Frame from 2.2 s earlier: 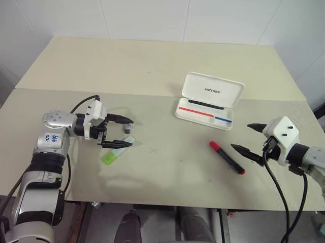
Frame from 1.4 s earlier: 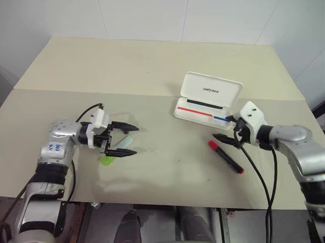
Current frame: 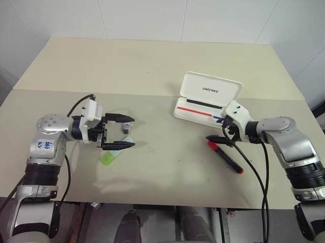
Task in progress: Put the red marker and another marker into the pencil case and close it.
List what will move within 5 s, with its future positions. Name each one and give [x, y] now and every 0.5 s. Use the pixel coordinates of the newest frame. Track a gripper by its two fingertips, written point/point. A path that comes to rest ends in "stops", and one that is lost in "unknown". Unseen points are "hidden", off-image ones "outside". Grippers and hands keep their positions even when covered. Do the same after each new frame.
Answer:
white pencil case: [209, 101] [209, 101] [208, 99] [197, 96] [182, 115] [168, 133] stops
red-capped black marker: [226, 157] [226, 157] [226, 157] [226, 157] [226, 157] [226, 157] [226, 157] [226, 157] [226, 157] [226, 157] [225, 142]
left gripper: [135, 120]/[136, 144] [136, 120]/[136, 144] [137, 120]/[138, 143] [138, 121]/[138, 145] [130, 123]/[130, 147] [122, 126]/[121, 149] [121, 128]/[121, 151] [124, 128]/[123, 152] [129, 127]/[128, 151] [134, 127]/[132, 151] [135, 128]/[133, 151]
right gripper: [216, 121]/[206, 137] [215, 119]/[207, 131] [213, 120]/[208, 126] [200, 122]/[198, 126] [190, 135]/[188, 140] [179, 148]/[178, 154] [182, 148]/[182, 169] [193, 148]/[190, 172] [208, 149]/[204, 165] [224, 150]/[217, 158] [222, 137]/[219, 143]

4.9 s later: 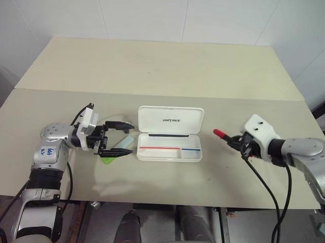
red-capped black marker: [233, 143] [192, 137] [171, 140] stops
green highlighter: [117, 150] [117, 150] [117, 150] [117, 150] [117, 150] [117, 150] [117, 150] [117, 148] [117, 146] [119, 139] [134, 139]
left gripper: [135, 128]/[133, 151] [135, 128]/[134, 151] [131, 130]/[131, 154] [113, 129]/[118, 150] [90, 128]/[102, 145] [78, 131]/[93, 145] [107, 153]/[116, 169] [109, 149]/[118, 162] [110, 146]/[117, 154] [111, 138]/[117, 147] [126, 137]/[131, 147]
right gripper: [230, 138]/[227, 143] [189, 133]/[187, 140] [167, 138]/[167, 144] [173, 136]/[172, 149] [181, 133]/[179, 156] [188, 132]/[184, 161] [190, 135]/[186, 164] [193, 133]/[188, 162] [195, 131]/[190, 160] [202, 130]/[196, 159] [209, 131]/[202, 159]

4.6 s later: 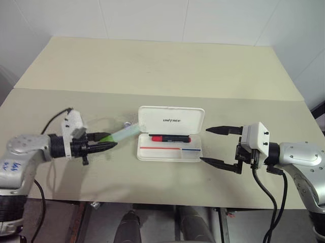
green highlighter: [120, 135] [139, 141] [159, 147] [162, 151] stops
small purple-gray correction tape: [127, 128] hidden hidden hidden hidden hidden [127, 128] [128, 127] [130, 126] [129, 116] [152, 104]
left gripper: [111, 134]/[118, 143] [131, 138]/[135, 148] [151, 142]/[153, 152] [155, 142]/[156, 156] [154, 135]/[156, 153] [140, 119]/[147, 140] [117, 111]/[130, 127] [121, 119]/[137, 130] [123, 120]/[136, 128] [126, 114]/[134, 118] [151, 102]/[155, 107]
right gripper: [206, 130]/[200, 158] [210, 132]/[203, 159] [215, 133]/[207, 160] [216, 133]/[208, 159] [217, 133]/[208, 159] [217, 131]/[209, 157] [217, 129]/[209, 156] [216, 130]/[208, 157] [215, 131]/[208, 157] [218, 130]/[210, 156] [224, 130]/[215, 156]

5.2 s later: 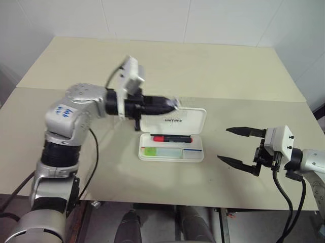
white pencil case: [170, 134] [170, 134] [170, 134] [170, 134] [170, 134] [170, 134] [170, 134] [173, 142] [172, 145] stops
small purple-gray correction tape: [173, 104] [193, 143] [192, 152] [191, 153] [191, 153] [191, 153] [191, 153] [191, 153] hidden hidden hidden
left gripper: [172, 101]/[176, 108] [194, 137]/[196, 148] [198, 139]/[201, 156] [202, 123]/[206, 146] [177, 94]/[178, 109] [143, 81]/[144, 83] [154, 111]/[154, 114] [156, 121]/[156, 123] [163, 138]/[164, 140] [168, 143]/[168, 145] [172, 144]/[171, 146]
right gripper: [226, 130]/[217, 156] [235, 134]/[224, 160] [235, 136]/[223, 160] [235, 133]/[222, 158] [231, 128]/[218, 154] [229, 125]/[218, 151] [229, 124]/[219, 150] [241, 116]/[236, 144] [238, 119]/[235, 148] [239, 113]/[238, 144] [241, 108]/[239, 140]

